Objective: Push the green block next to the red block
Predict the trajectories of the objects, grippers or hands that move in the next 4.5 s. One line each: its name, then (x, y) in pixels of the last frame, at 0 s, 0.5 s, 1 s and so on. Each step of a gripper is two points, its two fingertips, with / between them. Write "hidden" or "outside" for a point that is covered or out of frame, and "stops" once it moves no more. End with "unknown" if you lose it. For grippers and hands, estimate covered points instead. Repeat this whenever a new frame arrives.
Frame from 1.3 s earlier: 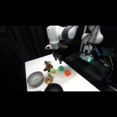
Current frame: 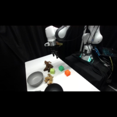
green block: (61, 68) (61, 68) (61, 68) (62, 69) (62, 69) (63, 70) (64, 70) (65, 70) stops
robot gripper: (54, 56)/(57, 58) (54, 58)/(58, 60) (56, 61)/(59, 64) (56, 63)/(60, 65) (57, 64)/(61, 67) (58, 65)/(62, 68) (59, 64)/(64, 67) (61, 64)/(66, 67) (61, 60)/(66, 63) (61, 55)/(66, 58)

